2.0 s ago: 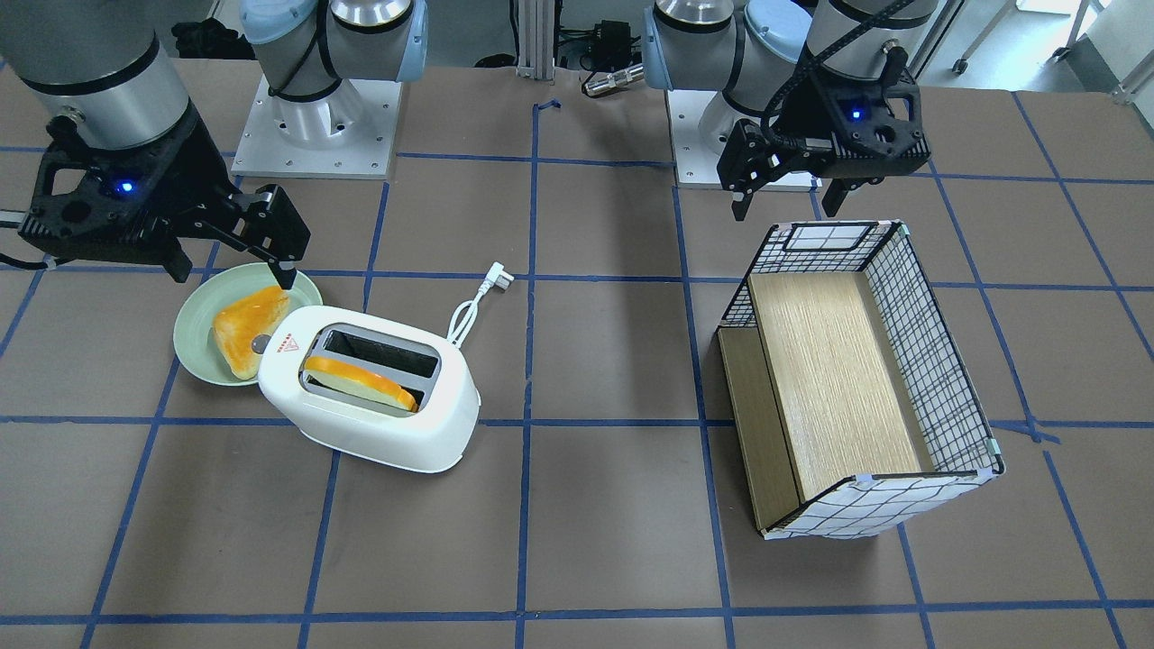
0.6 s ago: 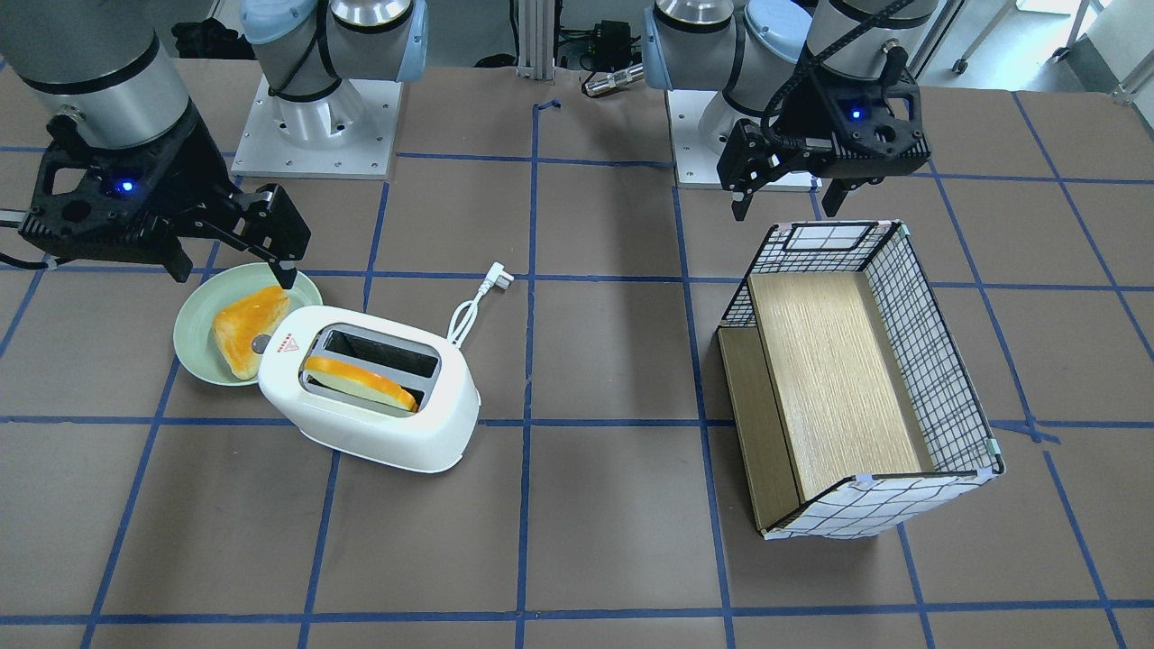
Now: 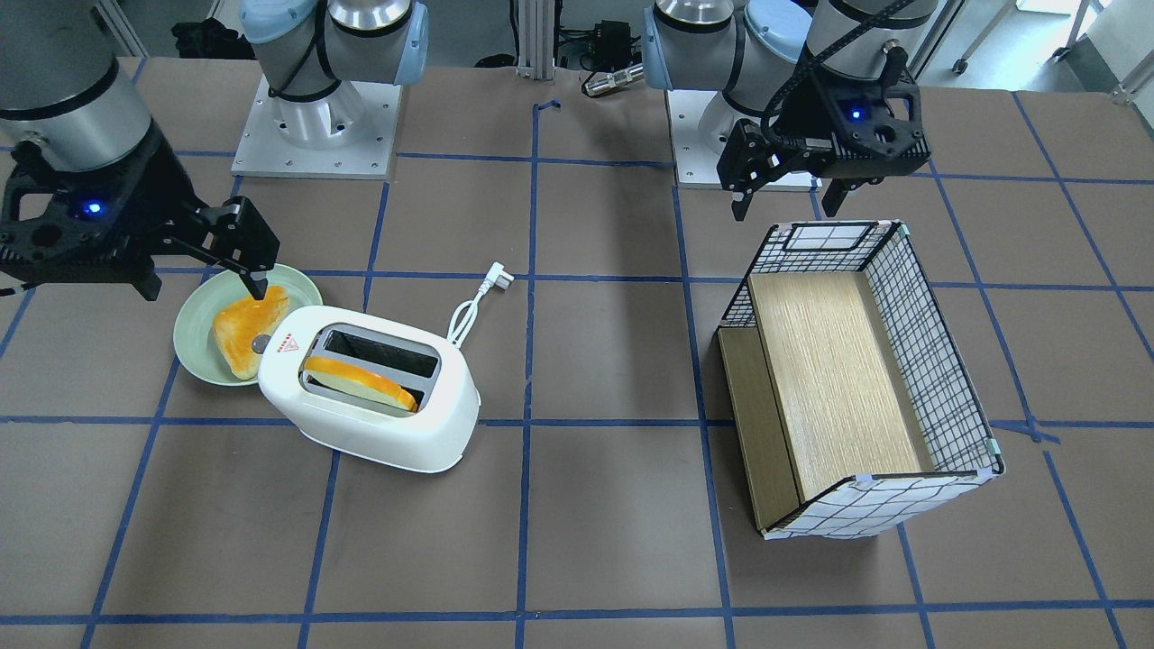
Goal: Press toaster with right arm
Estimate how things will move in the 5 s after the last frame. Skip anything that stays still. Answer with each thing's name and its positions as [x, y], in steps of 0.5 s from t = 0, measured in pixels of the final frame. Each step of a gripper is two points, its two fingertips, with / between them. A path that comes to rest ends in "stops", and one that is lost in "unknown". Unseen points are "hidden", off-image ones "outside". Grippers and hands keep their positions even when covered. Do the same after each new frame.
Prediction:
robot's right gripper: [259, 293]/[163, 293] [191, 311]/[120, 314] [220, 320]/[209, 321] [228, 323]/[227, 323] [236, 324]/[236, 325] [246, 327]/[246, 327] [241, 326]/[240, 326] [258, 326]/[258, 326] [262, 330]/[262, 330] [259, 338]/[259, 338] [262, 343]/[261, 343]

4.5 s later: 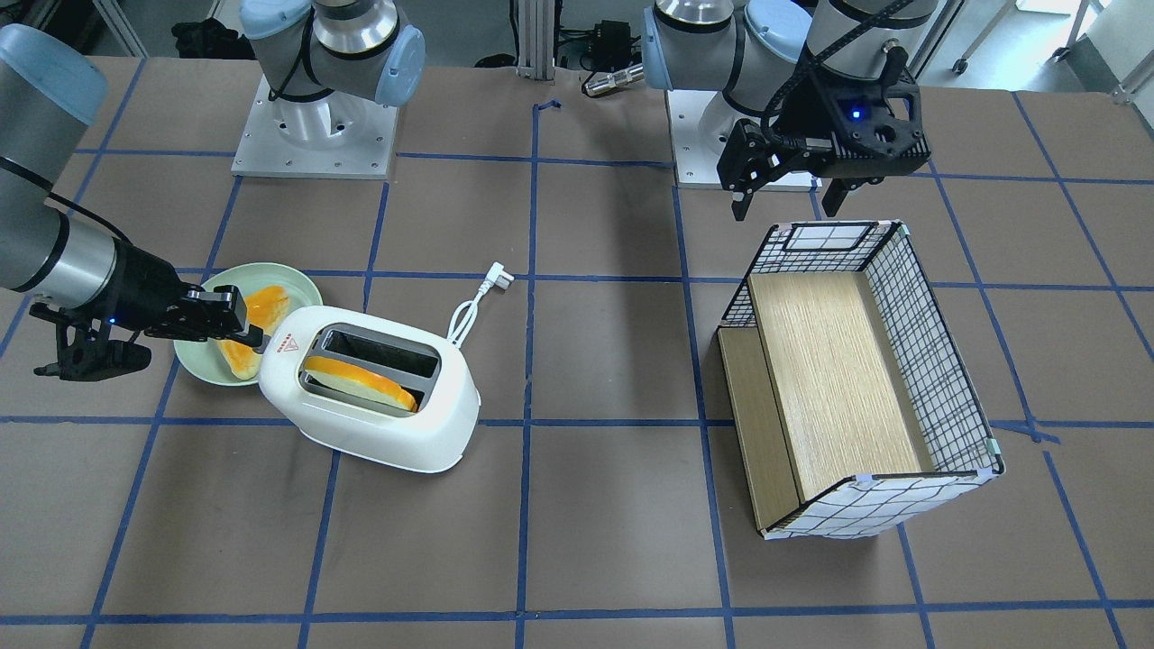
robot's right gripper: [259, 338]/[259, 338] [262, 343]/[262, 343] [268, 343]/[268, 343] [269, 345]/[268, 345] [270, 349]/[269, 349] [276, 351]/[275, 351] [278, 351]/[277, 351] [256, 348]/[256, 348] [218, 328]/[218, 328] [190, 304]/[190, 304] [230, 288]/[230, 288]

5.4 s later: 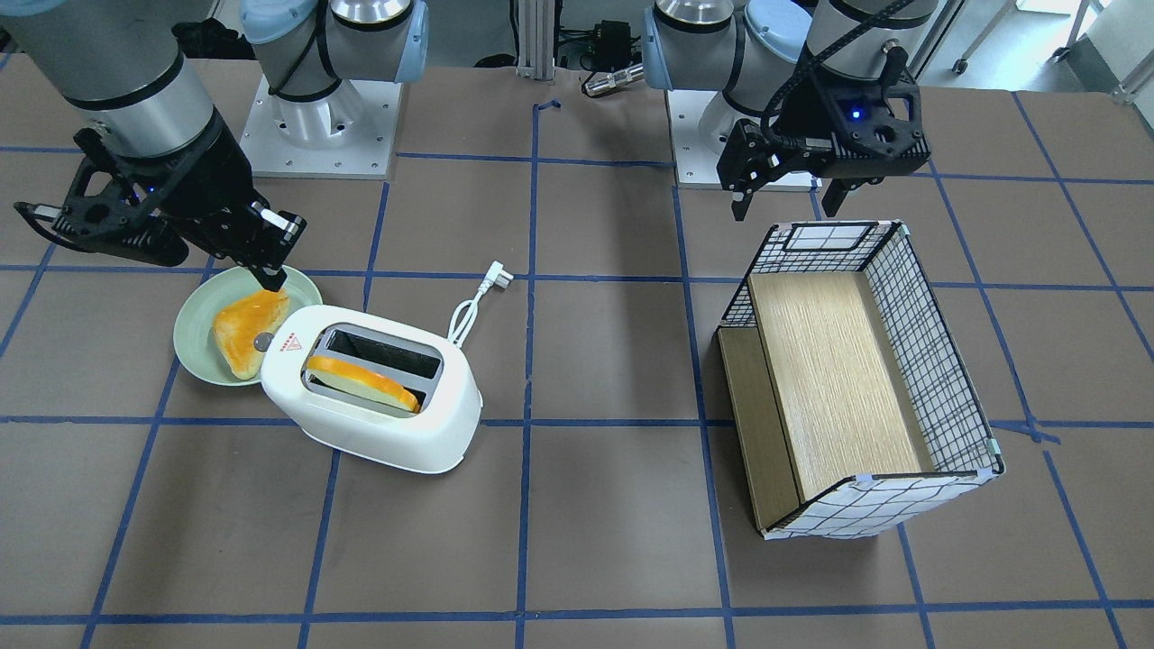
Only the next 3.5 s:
robot's right gripper: [275, 284]/[275, 284] [286, 284]/[245, 279] [276, 274]/[179, 264] [250, 265]/[147, 253] [239, 264]/[134, 256] [245, 264]/[141, 257] [281, 265]/[183, 263] [284, 265]/[187, 263]

